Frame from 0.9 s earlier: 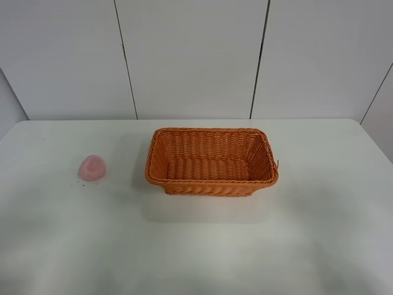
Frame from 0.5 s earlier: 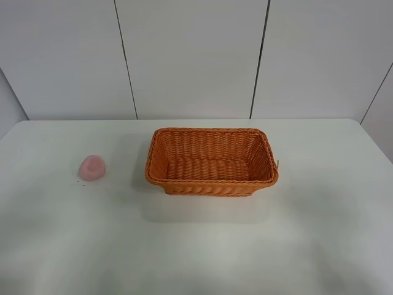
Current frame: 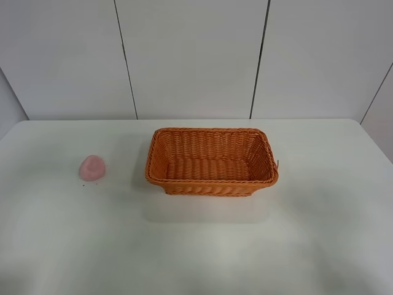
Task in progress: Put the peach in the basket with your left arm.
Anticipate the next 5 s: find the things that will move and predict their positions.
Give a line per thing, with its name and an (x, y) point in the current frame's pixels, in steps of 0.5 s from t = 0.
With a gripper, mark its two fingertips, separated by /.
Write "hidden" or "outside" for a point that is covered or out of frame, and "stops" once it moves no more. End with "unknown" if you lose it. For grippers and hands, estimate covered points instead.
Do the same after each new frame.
pink peach: (92, 168) (92, 168) (92, 168) (92, 169) (90, 168) (78, 125) (134, 112) (166, 130) (190, 153) (207, 170) (207, 170)
black robot gripper: outside (13, 124)/(49, 126) (57, 148)/(85, 148) (79, 165)/(103, 164) (84, 166)/(95, 168) (74, 123)/(81, 127) (130, 110)/(136, 113) (158, 123)/(171, 128) (177, 139)/(198, 147) (192, 135)/(219, 144) (146, 109)/(172, 115)

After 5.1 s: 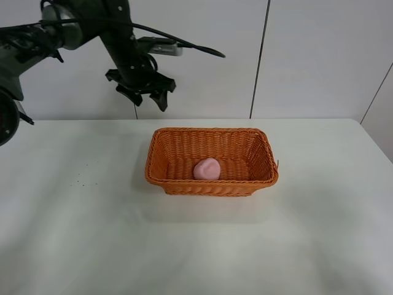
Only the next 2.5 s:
black robot gripper: (138, 105)/(163, 111) (77, 107)/(102, 108) (72, 108)/(99, 108) (20, 159)/(55, 159) outside outside

